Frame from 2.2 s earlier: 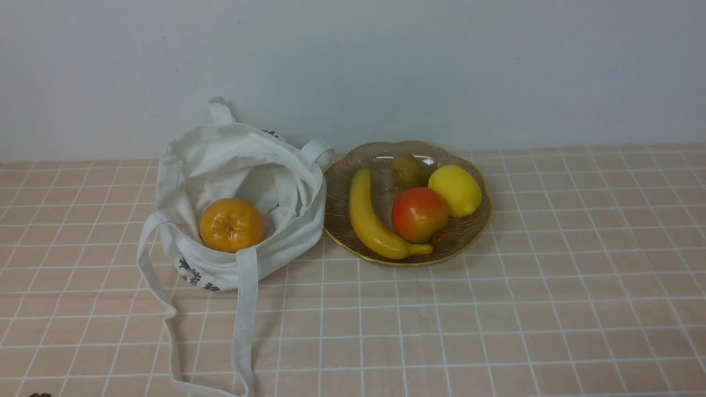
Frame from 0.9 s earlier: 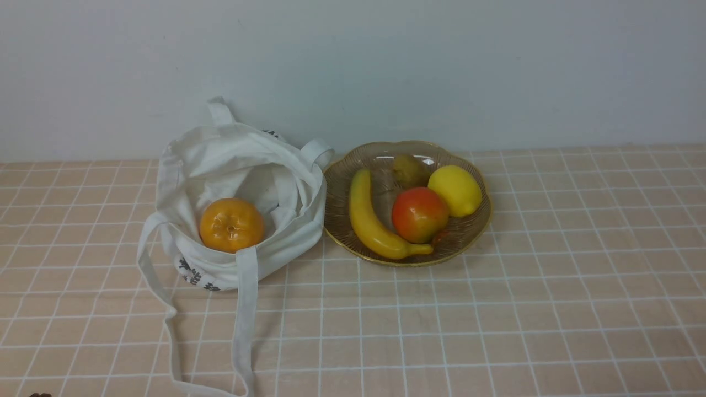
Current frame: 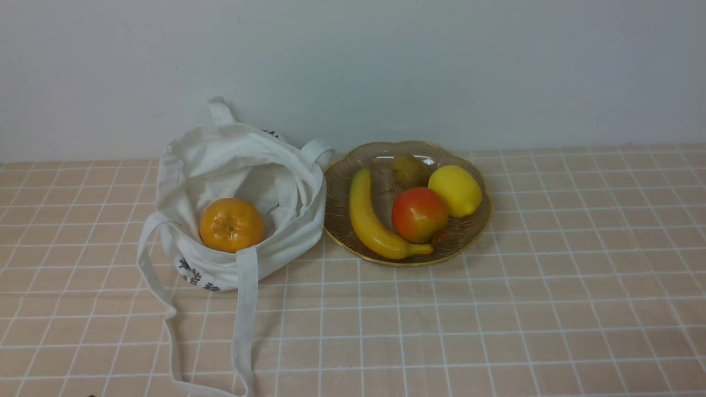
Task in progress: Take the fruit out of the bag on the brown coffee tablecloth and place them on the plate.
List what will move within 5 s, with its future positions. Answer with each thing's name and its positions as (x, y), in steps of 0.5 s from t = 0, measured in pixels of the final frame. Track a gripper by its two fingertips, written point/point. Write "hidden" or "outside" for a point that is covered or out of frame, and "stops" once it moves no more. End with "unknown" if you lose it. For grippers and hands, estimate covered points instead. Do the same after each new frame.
robot's left gripper: outside outside (153, 327)/(153, 327) (160, 236)/(171, 235) (182, 204)/(237, 211) (199, 222)/(250, 228) (204, 225)/(247, 228) (206, 209)/(233, 211) (209, 180)/(211, 180) (195, 203)/(241, 207) (208, 216)/(253, 227)

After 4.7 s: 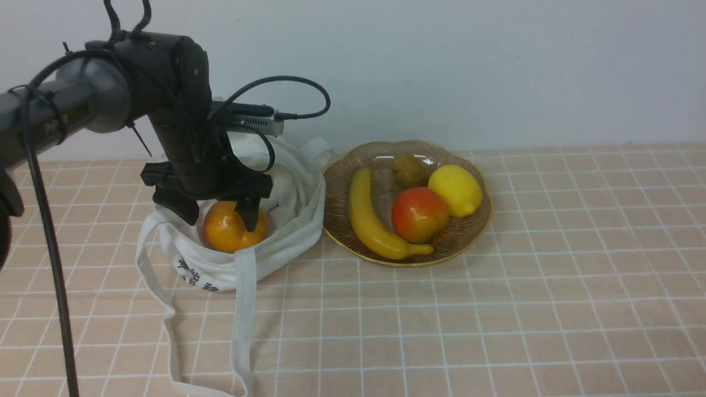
orange fruit: (236, 225) (239, 226) (235, 209) (230, 188) (274, 169) (338, 149) (390, 164) (389, 178) (394, 181) stops
robot's left gripper: (199, 220)/(250, 225) (212, 218)/(252, 229) (213, 221)/(251, 231) (199, 185)/(239, 195) (269, 150)/(310, 156) (309, 138)/(350, 144) (366, 156)/(403, 160) (365, 172)/(407, 174) (355, 150)/(405, 156) (265, 110)/(267, 111) (153, 186)/(153, 186)

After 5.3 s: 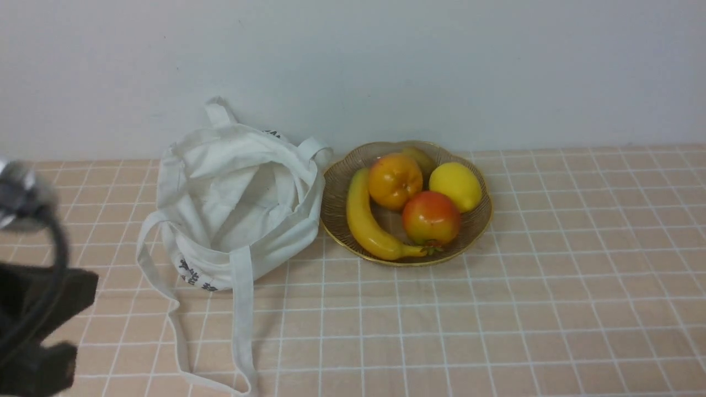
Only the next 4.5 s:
robot's left gripper: (90, 283)/(90, 283) (74, 379)/(74, 379) (76, 388)/(76, 388) (55, 377)/(55, 377) outside outside stops

